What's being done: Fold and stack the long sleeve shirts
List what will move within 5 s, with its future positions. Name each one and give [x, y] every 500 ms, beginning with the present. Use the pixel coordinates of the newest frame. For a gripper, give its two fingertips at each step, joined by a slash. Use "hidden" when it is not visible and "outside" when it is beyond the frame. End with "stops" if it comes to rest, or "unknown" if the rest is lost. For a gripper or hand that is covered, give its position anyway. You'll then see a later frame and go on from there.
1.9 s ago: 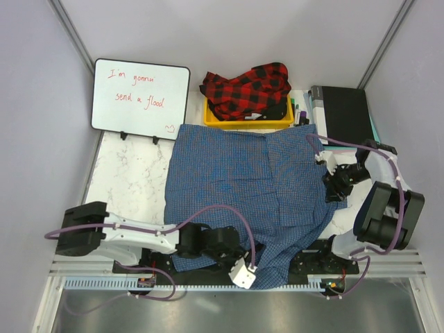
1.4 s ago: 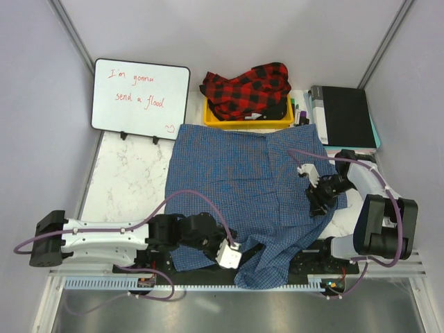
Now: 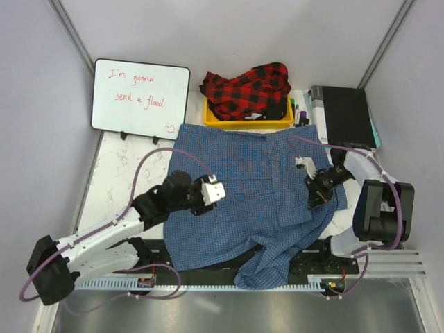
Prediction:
blue checked long sleeve shirt: [248, 197] [249, 195] [250, 193] [252, 189] [252, 189] [253, 191] [253, 192] [253, 197] [253, 203] stops
robot's left gripper: [210, 188]/[215, 202] [199, 126]/[204, 137] [198, 115]/[200, 127] [198, 122]/[198, 129] [198, 128]/[198, 128] [196, 125]/[196, 125] [191, 139]/[191, 139] [189, 159]/[189, 159] [193, 176]/[193, 176] [194, 181]/[194, 181] [193, 184]/[193, 184]
robot's right gripper: [308, 207]/[308, 207] [309, 155]/[309, 155] [316, 101]/[316, 101] [321, 72]/[321, 72] [321, 71]/[321, 71] [324, 71]/[324, 71] [330, 85]/[330, 85] [329, 121]/[329, 121] [325, 143]/[325, 143] [328, 137]/[328, 137] [333, 128]/[333, 128]

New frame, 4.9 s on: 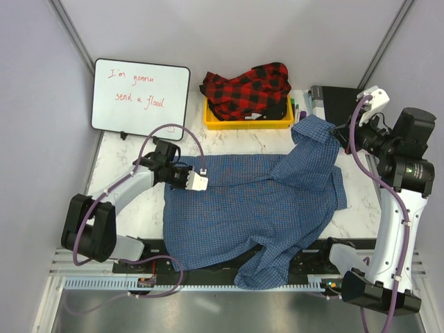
robot's left gripper: [193, 183]/[193, 183] [193, 189]/[193, 190] [207, 160]/[210, 184] [254, 154]/[257, 178] [272, 149]/[277, 169] [276, 171]/[276, 190] [287, 173]/[286, 179] [280, 188]/[280, 188] [282, 196]/[282, 196] [245, 155]/[245, 155] [232, 170]/[232, 170]
robot's right gripper: [332, 129]/[332, 129] [331, 134]/[331, 134] [317, 147]/[317, 147] [310, 162]/[310, 162] [308, 169]/[308, 169] [308, 169]/[308, 169] [307, 174]/[307, 174] [305, 174]/[312, 164] [307, 152]/[318, 141] [308, 147]/[319, 138] [299, 152]/[308, 144]

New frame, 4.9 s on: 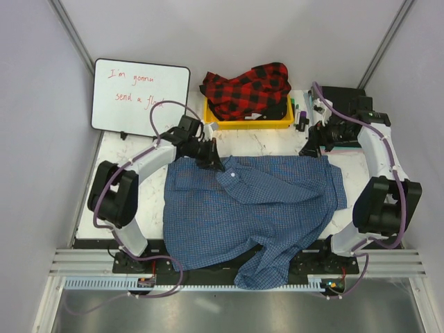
blue checked long sleeve shirt: [250, 211] [250, 211] [250, 211] [250, 211] [250, 211] [250, 211] [250, 211] [250, 211] [249, 209] [245, 202] [243, 194]
robot's left gripper: [225, 171]/[225, 171] [268, 227]/[268, 227] [257, 247]/[257, 247] [270, 229]/[270, 229] [244, 172]/[244, 172] [216, 170]/[216, 170] [201, 181]/[201, 181] [192, 183]/[201, 181] [186, 182]/[195, 183] [178, 167]/[185, 167] [181, 164]/[191, 166]
robot's right gripper: [300, 153]/[309, 143] [298, 154]/[302, 151] [278, 191]/[279, 190] [273, 204]/[273, 203] [284, 174]/[291, 167] [297, 170]/[306, 162] [298, 169]/[306, 162] [298, 169]/[307, 162] [285, 184]/[292, 175] [273, 174]/[281, 167] [273, 165]/[283, 155]

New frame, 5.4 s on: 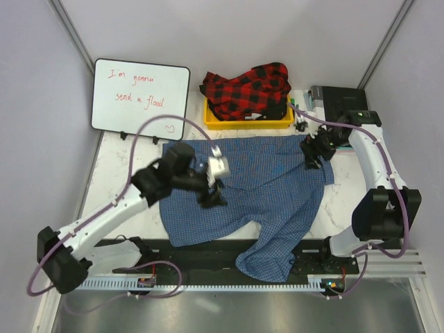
blue checked long sleeve shirt: [243, 194] [243, 194] [243, 194] [243, 193] [244, 190] [244, 189] [243, 188] [243, 187] [243, 187] [245, 185] [247, 183]
robot's left gripper: [224, 187]/[227, 202] [271, 261]/[266, 273] [278, 247]/[275, 258] [276, 248]/[276, 248] [285, 210]/[285, 210] [285, 200]/[285, 200] [284, 196]/[284, 196] [281, 189]/[283, 199] [196, 197]/[198, 206] [175, 212]/[176, 219] [174, 199]/[175, 207]
robot's right gripper: [304, 167]/[313, 155] [326, 201]/[332, 189] [329, 200]/[333, 188] [318, 203]/[320, 189] [313, 201]/[315, 188] [306, 204]/[307, 187] [298, 204]/[298, 190] [300, 190]/[300, 190] [305, 185]/[305, 185] [304, 186]/[304, 186] [300, 183]/[300, 183]

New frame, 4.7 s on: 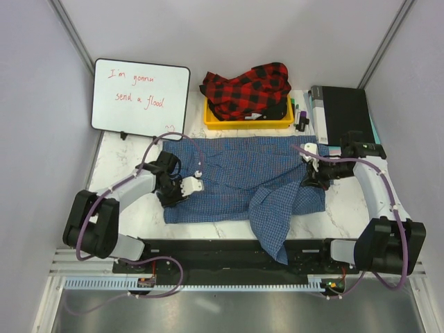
blue checked long sleeve shirt: [247, 183] [246, 184] [245, 184] [245, 184] [246, 180] [247, 176] stops
robot's left gripper: [173, 199]/[174, 206] [175, 217]/[175, 226] [169, 227]/[168, 232] [169, 230]/[169, 230] [167, 198]/[167, 198] [169, 180]/[169, 180] [169, 176]/[169, 176] [170, 174]/[170, 174] [168, 193]/[168, 193] [170, 179]/[170, 179] [171, 178]/[171, 178]
robot's right gripper: [300, 183]/[300, 183] [301, 184]/[301, 184] [301, 185]/[301, 185] [304, 191]/[304, 191] [311, 166]/[311, 166] [299, 150]/[299, 150] [295, 147]/[295, 147] [294, 145]/[294, 145] [292, 150]/[292, 150] [290, 152]/[290, 152] [294, 153]/[294, 153]

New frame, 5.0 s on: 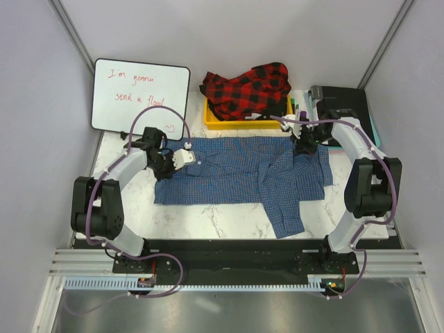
robot's left gripper: [171, 177]/[171, 177] [172, 173]/[172, 173] [172, 172]/[172, 172] [173, 166]/[176, 175] [173, 188]/[175, 196] [173, 195]/[174, 205] [190, 173]/[195, 187] [187, 172]/[194, 184] [188, 173]/[195, 183] [189, 171]/[197, 179] [207, 175]/[216, 181]
robot's right gripper: [295, 153]/[295, 153] [296, 152]/[296, 152] [293, 153]/[293, 152] [307, 163]/[311, 155] [305, 186]/[306, 183] [308, 193]/[311, 189] [290, 206]/[289, 200] [272, 232]/[267, 227] [276, 235]/[269, 231] [260, 218]/[260, 218] [238, 167]/[238, 167]

